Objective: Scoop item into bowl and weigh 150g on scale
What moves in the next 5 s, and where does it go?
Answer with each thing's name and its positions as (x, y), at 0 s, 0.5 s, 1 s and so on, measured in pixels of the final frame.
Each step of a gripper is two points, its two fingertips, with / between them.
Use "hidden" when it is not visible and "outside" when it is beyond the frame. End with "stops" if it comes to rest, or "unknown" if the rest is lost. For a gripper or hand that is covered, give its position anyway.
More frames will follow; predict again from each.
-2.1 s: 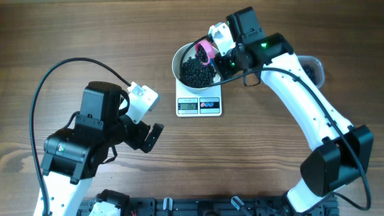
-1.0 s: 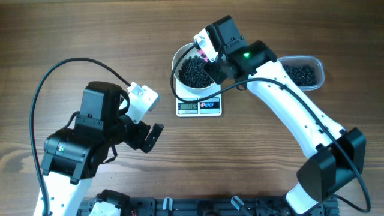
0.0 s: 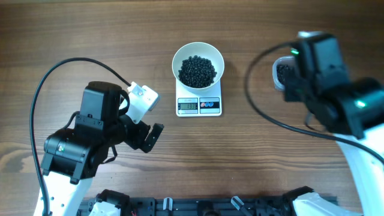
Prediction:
pink scoop with blue handle: hidden hidden hidden hidden (301, 68) (298, 69) (296, 72) (296, 76) (298, 76) (302, 75) (303, 75)
robot's right gripper: (304, 77)/(305, 77) (320, 97)/(321, 97) (301, 78)/(302, 78) (304, 78)/(305, 78) (311, 78)/(312, 77) (300, 79)/(301, 78) (298, 80)/(299, 80) (300, 84)/(301, 84) (300, 85)/(301, 85) (307, 87)/(308, 87) (311, 90)/(311, 90)

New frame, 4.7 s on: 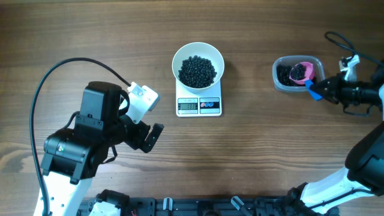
pink scoop with blue handle: (304, 75) (302, 74) (279, 63) (233, 53) (218, 45) (217, 42) (217, 44) (220, 49) (220, 51) (214, 58) (213, 59)
robot's right gripper: (311, 88)/(311, 88) (311, 89)/(311, 90) (291, 78)/(291, 78) (242, 67)/(242, 67) (231, 58)/(231, 58) (226, 59)/(226, 59) (227, 61)/(228, 61) (230, 63)/(231, 63) (234, 64)/(234, 64) (222, 72)/(223, 72) (223, 71)/(224, 71)

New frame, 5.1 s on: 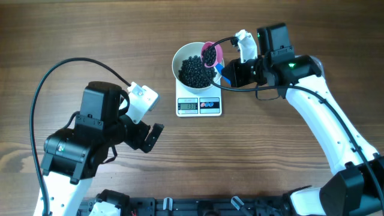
pink scoop with blue handle: (214, 58) (211, 56) (211, 49) (212, 48) (213, 48) (214, 47) (213, 48) (213, 49) (213, 51) (213, 53) (213, 56)
robot's right gripper: (223, 71)/(224, 71) (219, 70)/(220, 70) (218, 65)/(219, 65) (220, 65)/(221, 65) (220, 63)/(220, 63) (219, 63)/(220, 63) (217, 69)/(218, 69) (218, 65)/(218, 65) (215, 64)/(216, 64) (214, 69)/(215, 69) (217, 70)/(218, 70)

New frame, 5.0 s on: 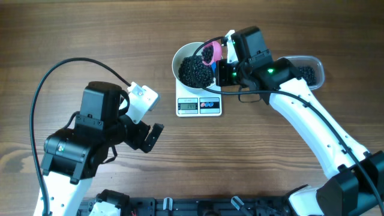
pink scoop with blue handle: (213, 56) (212, 55) (211, 55) (209, 54) (208, 53) (206, 50) (203, 42) (226, 22) (246, 8) (267, 28) (289, 54)
robot's right gripper: (217, 70)/(218, 70) (216, 70)/(217, 70) (215, 70)/(216, 70) (214, 69)/(215, 69) (212, 68)/(213, 68) (210, 65)/(211, 65) (207, 58)/(208, 58) (223, 31)/(224, 31) (247, 24)/(248, 24) (268, 40)/(269, 40) (288, 61)/(289, 62)

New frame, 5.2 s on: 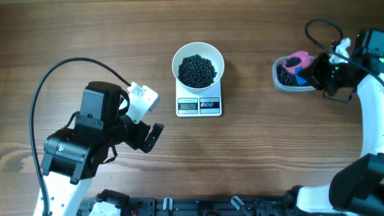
pink scoop with blue handle: (298, 65) (314, 70) (308, 73) (307, 72) (307, 72) (307, 71) (308, 71) (308, 71) (308, 71) (308, 71) hidden
robot's right gripper: (301, 75)/(301, 75) (313, 80)/(314, 81) (307, 82)/(308, 83) (308, 83)/(309, 83) (308, 86)/(309, 86) (306, 85)/(307, 85) (307, 85)/(308, 85) (307, 85)/(308, 85) (307, 85)/(308, 85) (307, 85)/(308, 85) (312, 84)/(313, 84)

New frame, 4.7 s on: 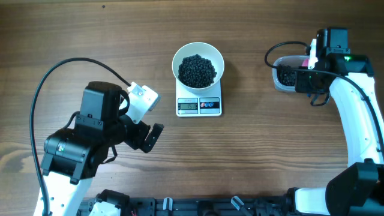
pink scoop with blue handle: (308, 71) hidden hidden hidden hidden (316, 55) (306, 12) (307, 48) (303, 99) (277, 111) (265, 119)
robot's right gripper: (308, 85)/(309, 85) (313, 83)/(314, 83) (315, 82)/(316, 82) (315, 79)/(316, 79) (314, 79)/(315, 79) (312, 80)/(312, 80) outside/(310, 0) (315, 24)/(316, 24) (303, 117)/(304, 118) (269, 128)/(269, 128) (265, 128)/(266, 131)

